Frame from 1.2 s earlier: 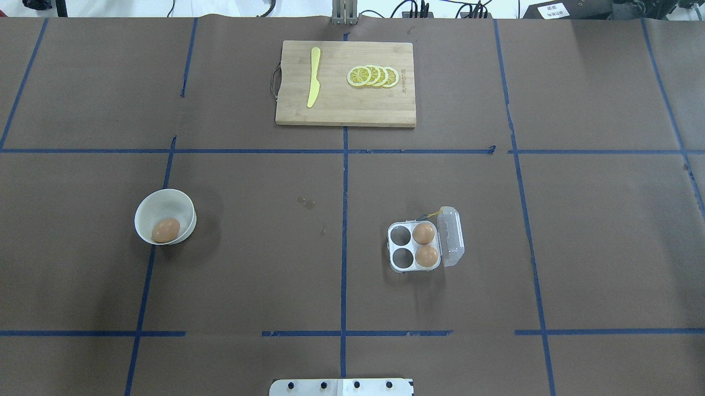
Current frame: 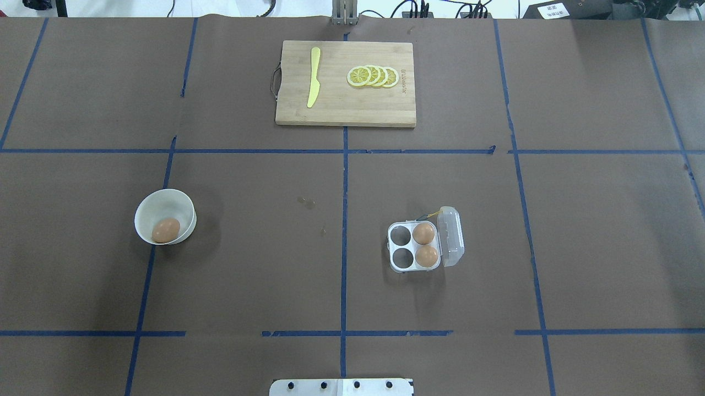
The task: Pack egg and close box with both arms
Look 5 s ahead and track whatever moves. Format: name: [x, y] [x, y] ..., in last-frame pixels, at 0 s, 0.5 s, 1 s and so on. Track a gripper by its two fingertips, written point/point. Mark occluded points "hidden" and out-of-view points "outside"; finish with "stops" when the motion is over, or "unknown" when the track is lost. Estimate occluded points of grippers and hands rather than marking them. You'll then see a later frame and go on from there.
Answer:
robot's left gripper: outside outside outside outside outside [60, 148]/[93, 166] [120, 185]/[154, 198] [153, 199]/[182, 211] [162, 207]/[183, 216] [161, 211]/[183, 222] [160, 214]/[182, 225]

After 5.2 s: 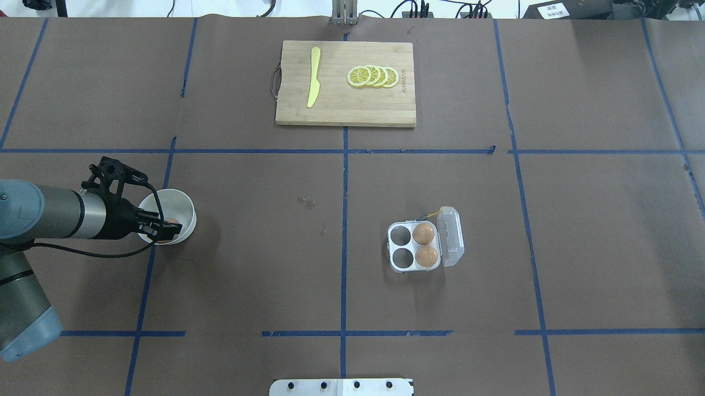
brown egg: [165, 230] [167, 230] [168, 230] [168, 228] [168, 224] [162, 203] [176, 175] [215, 151] [278, 143] [347, 188] [373, 219]
robot's left gripper: [161, 217]/[182, 228] [163, 223]/[184, 234] [164, 224]/[184, 235] [165, 225]/[183, 235] [165, 222]/[183, 233] [158, 200]/[174, 212] [165, 169]/[181, 183] [213, 144]/[228, 159] [276, 136]/[293, 150] [343, 178]/[364, 191] [369, 213]/[391, 225]

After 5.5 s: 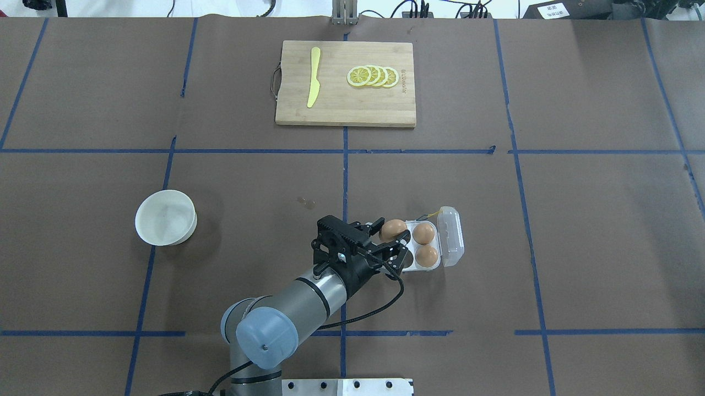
brown egg: [392, 230] [401, 236] [398, 241] [400, 244] [405, 246] [407, 248] [411, 250] [403, 257] stops
robot's left gripper: [388, 222]/[410, 234] [397, 227]/[418, 242] [393, 232]/[413, 248] [395, 235]/[415, 251] [400, 236]/[419, 252] [403, 237]/[422, 253] [407, 240]/[426, 256] [406, 239]/[428, 258] [406, 237]/[431, 259] [405, 221]/[438, 252] [374, 206]/[408, 234]

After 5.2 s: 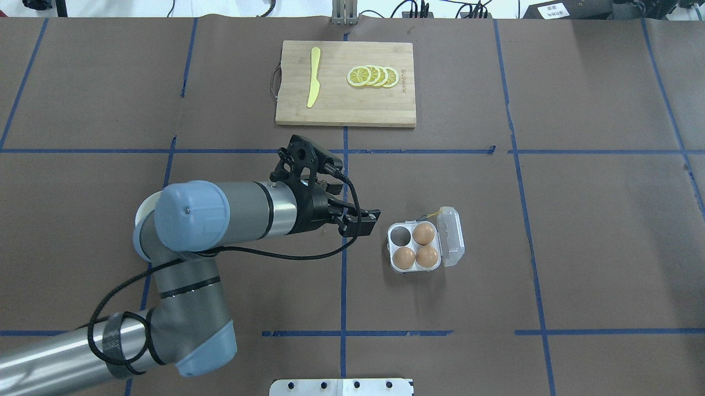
clear plastic egg box lid: [451, 235] [451, 235] [451, 235] [451, 235] [451, 235] [451, 235] [451, 235] [449, 236] [435, 239] [421, 243] [415, 244]
robot's left gripper: [344, 188]/[379, 214] [231, 108]/[270, 131] [84, 57]/[126, 88] outside outside outside outside outside stops
robot's right gripper: outside outside outside outside outside outside [609, 204]/[647, 206] [509, 223]/[546, 226] [436, 227]/[474, 231] [426, 223]/[465, 228] [444, 208]/[485, 214]

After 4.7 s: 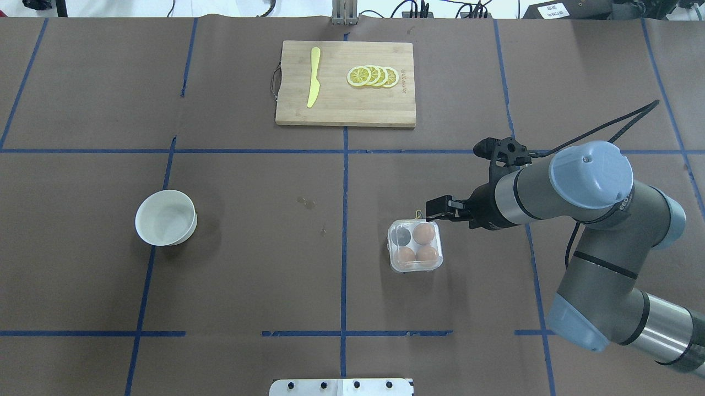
robot's right gripper: [430, 218]/[470, 224] [457, 200]/[499, 205] [524, 176]/[566, 174] [657, 155]/[701, 143] outside outside outside outside stops

